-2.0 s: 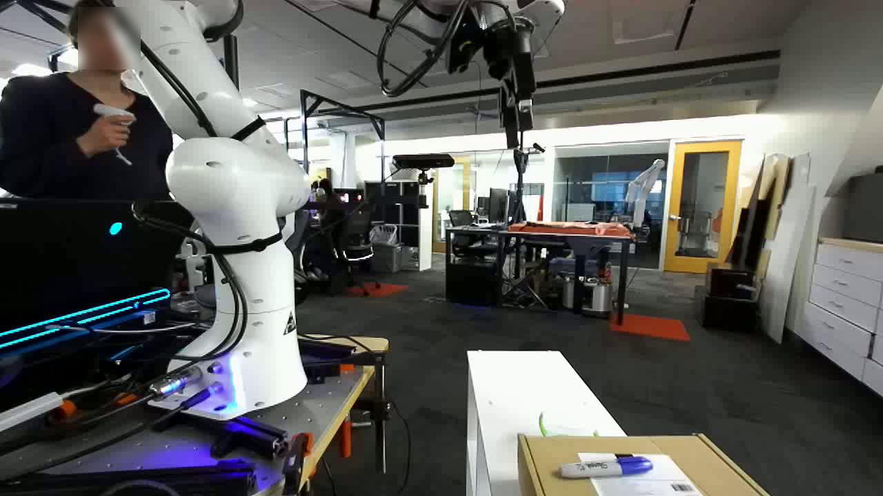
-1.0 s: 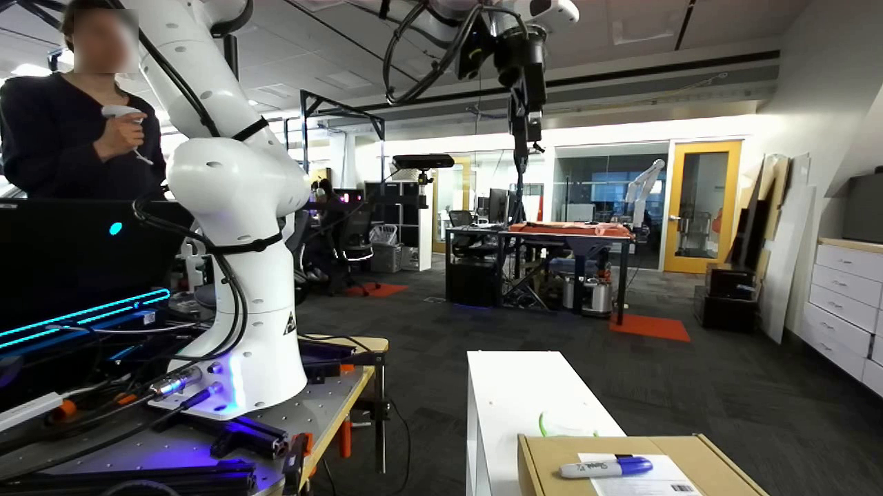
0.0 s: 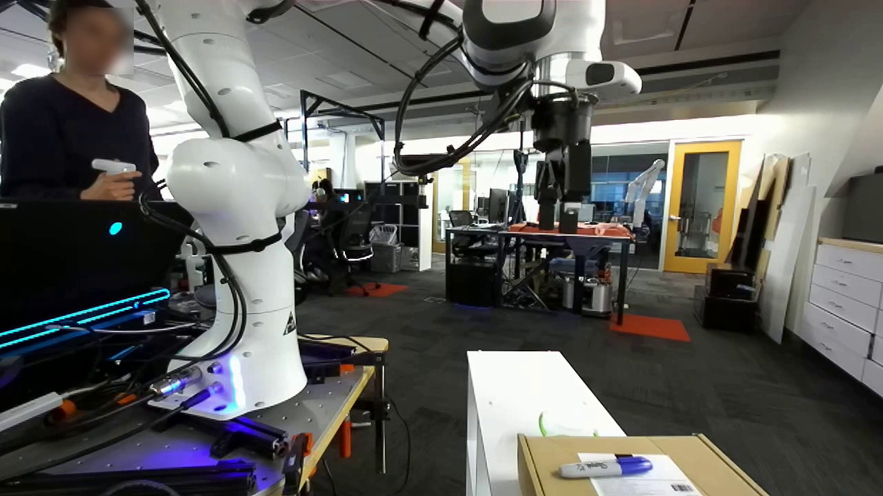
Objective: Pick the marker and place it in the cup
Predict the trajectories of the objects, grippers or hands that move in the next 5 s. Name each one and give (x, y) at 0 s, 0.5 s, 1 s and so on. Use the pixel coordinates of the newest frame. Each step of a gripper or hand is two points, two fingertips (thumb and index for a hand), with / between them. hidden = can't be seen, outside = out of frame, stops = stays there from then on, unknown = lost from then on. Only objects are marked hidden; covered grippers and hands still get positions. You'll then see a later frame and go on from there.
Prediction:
operator's hand: (120, 171)/(139, 175) (97, 84)/(112, 89) (98, 66)/(115, 70) (95, 84)/(112, 89) (106, 102)/(124, 107) (123, 121)/(143, 127) (134, 131)/(152, 136) (143, 142)/(162, 146) stops
gripper: (569, 233)/(548, 230) (555, 258)/(537, 250) (558, 266)/(539, 258) (567, 324)/(545, 306) (576, 374)/(549, 349) (571, 418)/(544, 385) (581, 448)/(553, 409) (596, 470)/(566, 427) (599, 486)/(568, 441) outside/(565, 453) outside/(576, 467)

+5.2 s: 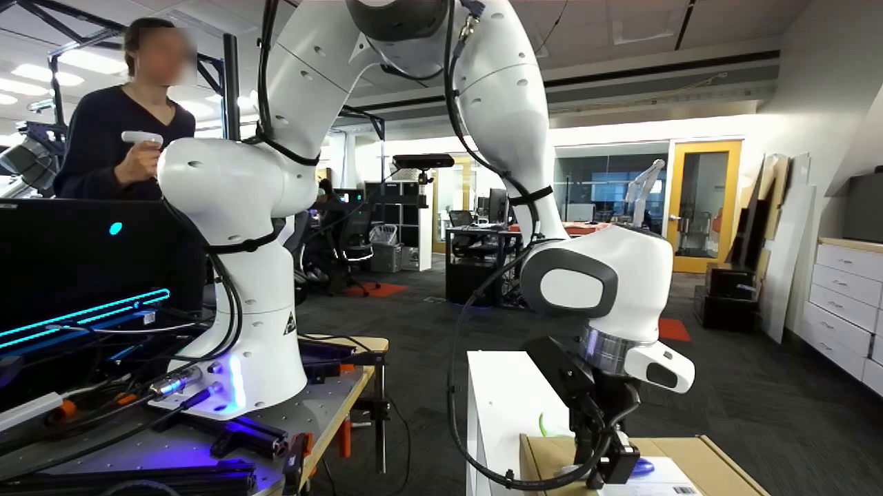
grey marker with blue cap: (608, 470) (616, 471) (619, 457) (616, 418) (587, 411) (557, 403) (543, 400) (549, 406) (554, 417) (560, 423) (560, 423)
operator's hand: (143, 141)/(161, 145) (140, 134)/(158, 139) (133, 97)/(151, 104) (149, 101)/(168, 112) (171, 114)/(190, 122) (193, 126)/(211, 131) (206, 135)/(224, 138) (209, 139)/(227, 143) (214, 142)/(234, 146) (223, 127)/(246, 136) (189, 102)/(207, 110)
gripper: (595, 492)/(582, 471) (598, 484)/(590, 473) (604, 470)/(597, 459) (599, 427)/(591, 418) (571, 402)/(563, 396) (543, 393)/(535, 388) (534, 401)/(525, 397) (548, 404)/(538, 400) (554, 410)/(543, 407) (574, 411)/(542, 403) (604, 394)/(561, 382)

